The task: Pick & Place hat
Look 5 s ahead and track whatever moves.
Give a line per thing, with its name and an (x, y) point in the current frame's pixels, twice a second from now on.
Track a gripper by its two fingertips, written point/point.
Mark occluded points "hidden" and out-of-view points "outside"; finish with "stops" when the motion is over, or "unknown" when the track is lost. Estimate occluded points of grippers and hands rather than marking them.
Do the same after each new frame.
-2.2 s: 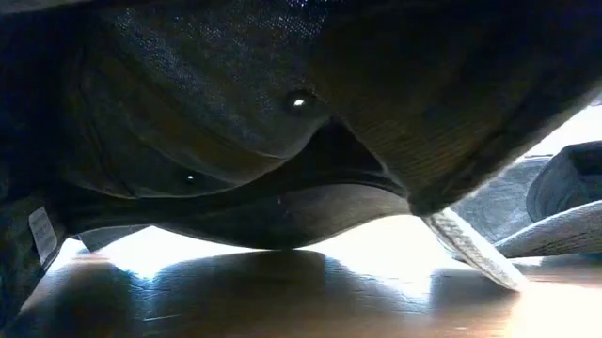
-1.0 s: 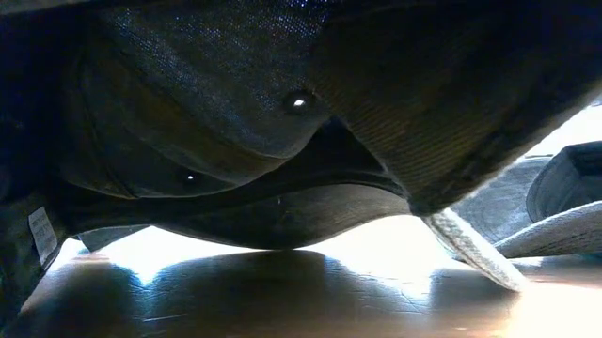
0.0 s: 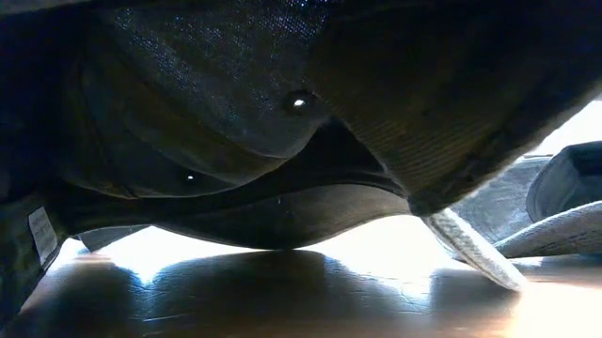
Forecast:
dark grey baseball cap: (550, 202) (550, 202) (550, 202) (550, 202) (552, 200) (503, 111) (414, 100) (389, 150) (389, 178) stops
olive green baseball cap: (268, 127) (268, 127) (268, 127) (268, 127) (268, 127) (202, 146) (193, 174) stops
robot's right gripper: (471, 75)/(469, 84) (464, 70)/(464, 83) (503, 124)/(502, 146) (503, 180)/(481, 196) (501, 196)/(489, 205) (428, 90)/(428, 90) (418, 44)/(418, 44) (398, 116)/(399, 116) (368, 137)/(383, 139) (349, 39)/(357, 58) (387, 92)/(391, 118)

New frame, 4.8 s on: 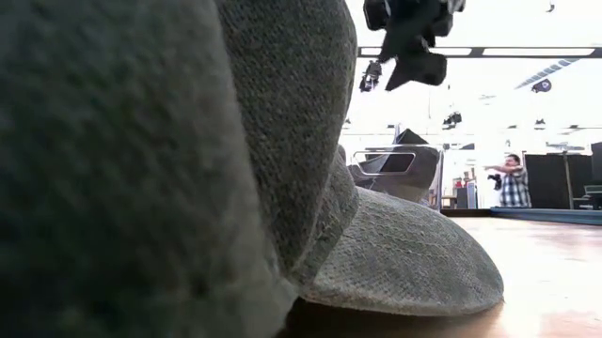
dark grey baseball cap: hidden hidden hidden hidden hidden (353, 49) (367, 36) (392, 51) (431, 108) (470, 165) (493, 199)
clear plastic bin: (378, 185) (378, 185) (368, 186) stops
robot's right gripper: (380, 69)/(386, 93) (360, 121)/(366, 149) (313, 151)/(323, 177) (298, 139)/(299, 142) (345, 40)/(345, 40) (413, 49)/(413, 49) (405, 59)/(405, 59) (457, 26)/(457, 26) (573, 118)/(562, 116) outside/(600, 93) outside

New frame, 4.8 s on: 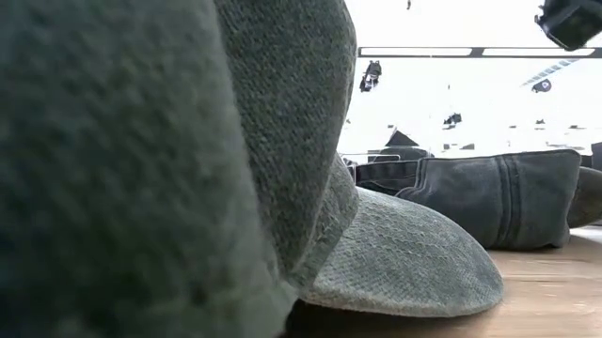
dark grey baseball cap: (384, 180) (384, 180) (384, 180) (376, 180) (371, 180) (370, 180) (383, 181) (396, 182) (400, 183) (391, 182) (390, 181)
dark grey baseball cap: (494, 199) (492, 199) (491, 199) (506, 206) (463, 147) (381, 44) (383, 87) (386, 129) (382, 161) (370, 173) (367, 172)
olive green baseball cap: (193, 174) (193, 174) (193, 174) (193, 174) (202, 181) (216, 192) stops
clear plastic bin: (366, 186) (366, 186) (366, 186) (356, 186) (351, 186) (350, 186) (364, 186) (379, 186) (383, 186) (374, 186) (373, 186)
robot's left gripper: (146, 90)/(132, 77) (146, 90)/(132, 77) (146, 90)/(132, 77) (146, 90)/(132, 77) (146, 90)/(132, 77) (146, 90)/(132, 77) (146, 90)/(132, 78) (146, 90)/(132, 78) (146, 90)/(132, 78) (146, 90)/(132, 78) (145, 84)/(133, 60)
robot's right gripper: outside (584, 143)/outside (530, 169)/(587, 189) (555, 209)/(563, 212) (525, 91)/(525, 91) (424, 28)/(424, 28) (377, 82)/(377, 82) (418, 123)/(419, 123) (398, 154)/(400, 154) (376, 151)/(380, 150) (360, 111)/(376, 111)

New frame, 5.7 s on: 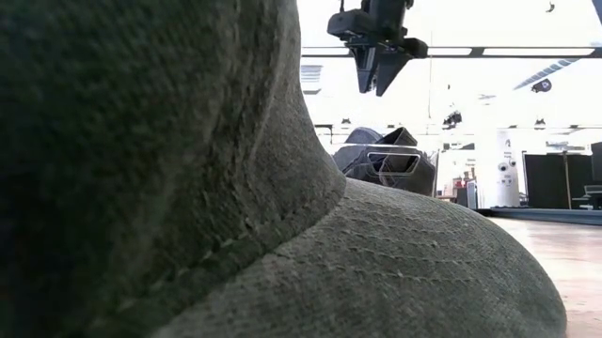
robot's left gripper: (136, 120)/(140, 95) (101, 148)/(96, 135) (87, 186)/(78, 180) (68, 205)/(61, 201) (154, 94)/(154, 94) (199, 83)/(200, 82) (207, 123)/(207, 123) (235, 138)/(235, 138) (237, 145)/(242, 146) (215, 115)/(229, 115) (217, 40)/(219, 21)
robot's right gripper: (363, 94)/(377, 97) (363, 94)/(374, 96) (362, 93)/(372, 96) (362, 93)/(371, 95) (358, 93)/(367, 95) (365, 73)/(377, 74) (379, 58)/(392, 59) (390, 75)/(402, 75) (390, 81)/(402, 81) (388, 81)/(400, 82) (408, 73)/(418, 85)

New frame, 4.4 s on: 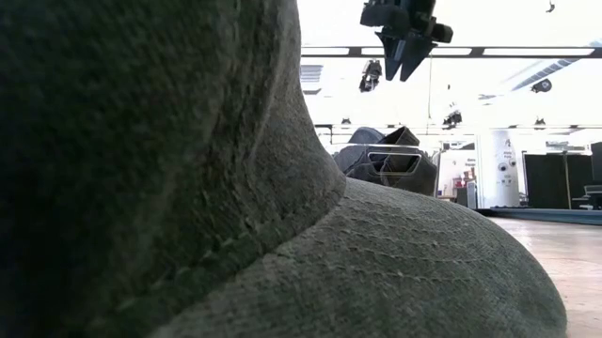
olive green baseball cap: (216, 192) (216, 192) (216, 192) (216, 192) (218, 186) (146, 211) (136, 214) (136, 188) (223, 102) (272, 82) (231, 152)
robot's left gripper: (215, 129)/(229, 130) (221, 44)/(226, 29) (207, 59)/(197, 24) (137, 87)/(107, 39) (68, 75)/outside (111, 112)/(68, 37) (158, 198)/(135, 151) (237, 97)/(234, 52) outside outside outside
robot's right gripper: (388, 81)/(400, 82) (399, 72)/(409, 81) (436, 59)/(451, 95) (476, 77)/(510, 137) (440, 203)/(466, 249) (327, 173)/(353, 231) (274, 188)/(285, 213) (271, 120)/(271, 120) (308, 14)/(308, 14) (308, 38)/(308, 38) (238, 105)/(238, 105)

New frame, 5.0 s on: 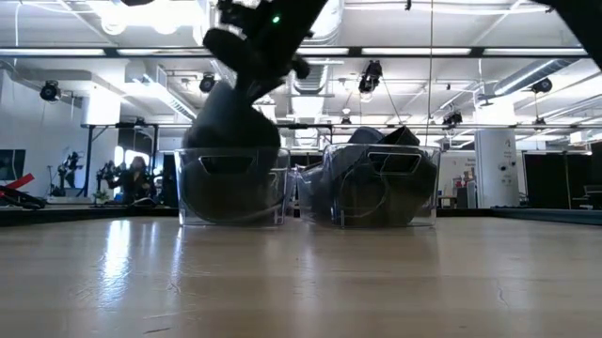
dark grey baseball cap: (389, 180) (389, 180) (389, 180) (389, 180) (394, 180) (398, 180) stops
dark grey baseball cap: (363, 172) (363, 172) (363, 172) (363, 172) (368, 172) (373, 173) (378, 174) stops
olive green baseball cap: (231, 152) (230, 157) (230, 162) (229, 167) (240, 164) (252, 161) (264, 158) (261, 163) stops
grey-green baseball cap: (231, 193) (232, 194) (233, 194) (234, 194) (245, 195) (256, 195) (267, 195) stops
clear plastic bin: (371, 186) (371, 186) (371, 186) (371, 186) (377, 186) (383, 186) (388, 186) stops
clear plastic bin: (232, 187) (233, 187) (234, 187) (235, 187) (246, 187) (257, 187) (268, 187) stops
robot's left gripper: outside outside (173, 4)/outside (141, 66)/(154, 56) (163, 118)/(180, 107) (201, 135)/(215, 121) (232, 118)/(245, 105) (232, 88)/(244, 75) (214, 85)/(224, 70) (204, 91)/(215, 77) (192, 101)/(203, 88)
robot's right gripper: (238, 105)/(238, 105) (220, 139)/(228, 137) (248, 166)/(260, 158) (261, 107)/(273, 104) (328, 91)/(342, 94) (346, 85)/(361, 90) (345, 91)/(360, 96) (339, 80)/(355, 87) (310, 111)/(328, 124) (292, 149)/(311, 160) (303, 129)/(321, 139)

